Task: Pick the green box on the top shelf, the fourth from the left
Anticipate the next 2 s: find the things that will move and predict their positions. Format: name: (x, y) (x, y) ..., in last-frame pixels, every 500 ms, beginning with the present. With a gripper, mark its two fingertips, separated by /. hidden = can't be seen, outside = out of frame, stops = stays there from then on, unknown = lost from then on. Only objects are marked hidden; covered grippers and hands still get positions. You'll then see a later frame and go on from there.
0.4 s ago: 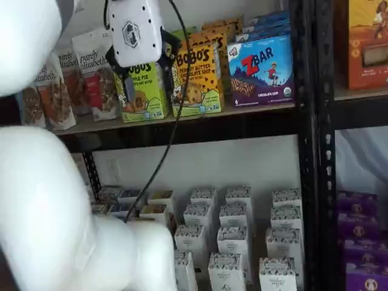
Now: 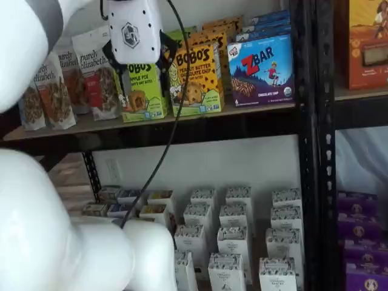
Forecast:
white gripper with black fingers: (125, 97)/(165, 96) (124, 92)/(162, 89) (119, 85)/(155, 82) (114, 79)/(149, 74) (109, 72)/(142, 67)

